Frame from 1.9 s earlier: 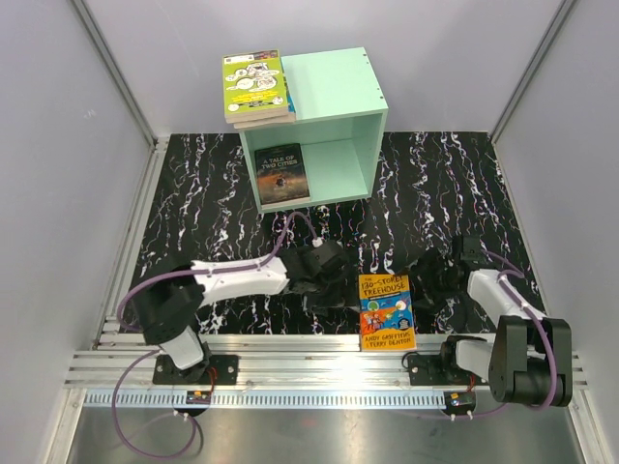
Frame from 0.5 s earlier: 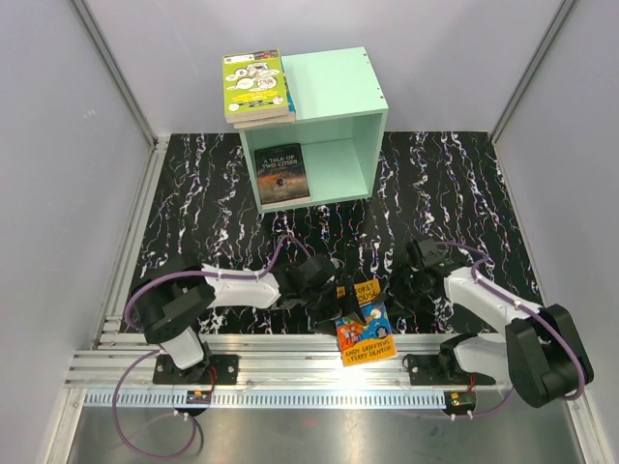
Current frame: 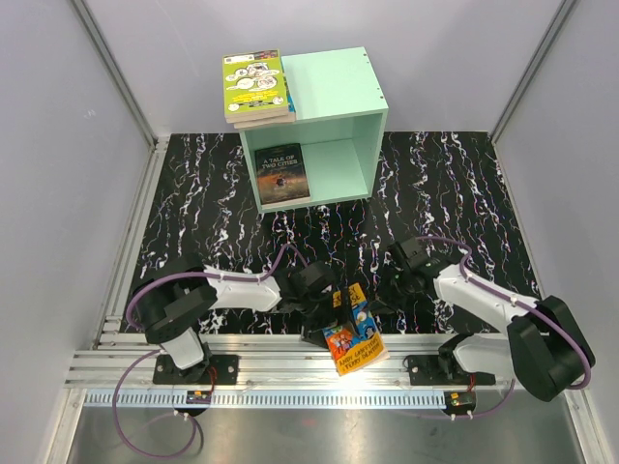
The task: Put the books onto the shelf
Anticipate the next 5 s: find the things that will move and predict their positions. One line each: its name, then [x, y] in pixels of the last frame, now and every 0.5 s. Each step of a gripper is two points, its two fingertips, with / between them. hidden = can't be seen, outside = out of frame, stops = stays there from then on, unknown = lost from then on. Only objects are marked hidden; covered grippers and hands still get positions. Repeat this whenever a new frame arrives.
orange Treehouse paperback book: [353, 330] [342, 329] [325, 326] [318, 317] [316, 311] [307, 290] [294, 263] [298, 244] [298, 226] [291, 217] [285, 218]
robot's left gripper: [329, 343]/[358, 334] [319, 346]/[348, 335] [304, 338]/[327, 329] [301, 310]/[318, 301] [311, 305]/[322, 299] [301, 272]/[305, 270] [283, 251]/[286, 249] [294, 232]/[296, 228] [285, 213]/[286, 209] [283, 204]/[284, 200] [277, 209]/[277, 206]
robot's right gripper: [366, 310]/[367, 311] [354, 309]/[354, 309] [342, 313]/[342, 313] [337, 314]/[337, 314] [334, 311]/[334, 311] [319, 291]/[338, 309] [315, 258]/[324, 283] [312, 244]/[317, 270] [314, 241]/[316, 266] [314, 241]/[315, 265] [312, 247]/[312, 252]

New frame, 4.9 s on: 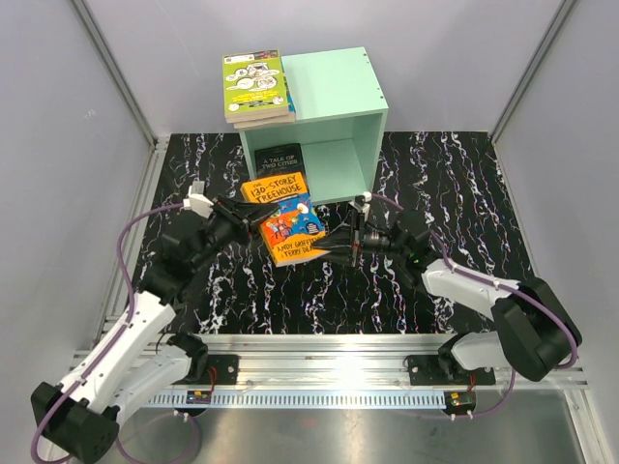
orange Treehouse paperback book: [284, 218] [293, 213] [301, 207] [295, 189] [286, 176] [280, 172] stops
robot's left gripper: [277, 208]/[278, 205] [266, 229]/[269, 224] [241, 269]/[264, 247] [225, 295]/[248, 273] [215, 313]/[238, 290] [207, 323]/[230, 299] [207, 321]/[230, 296] [212, 312]/[235, 287] [204, 284]/[236, 269] [190, 252]/[222, 240] [170, 253]/[202, 241]
robot's right gripper: [312, 247]/[312, 251] [307, 249]/[308, 253] [318, 217]/[321, 220] [307, 200]/[310, 204] [296, 180]/[298, 184] [293, 185]/[295, 188] [286, 180]/[300, 199] [304, 215]/[325, 230] [319, 232]/[341, 239] [376, 251]/[398, 247] [403, 264]/[424, 267]

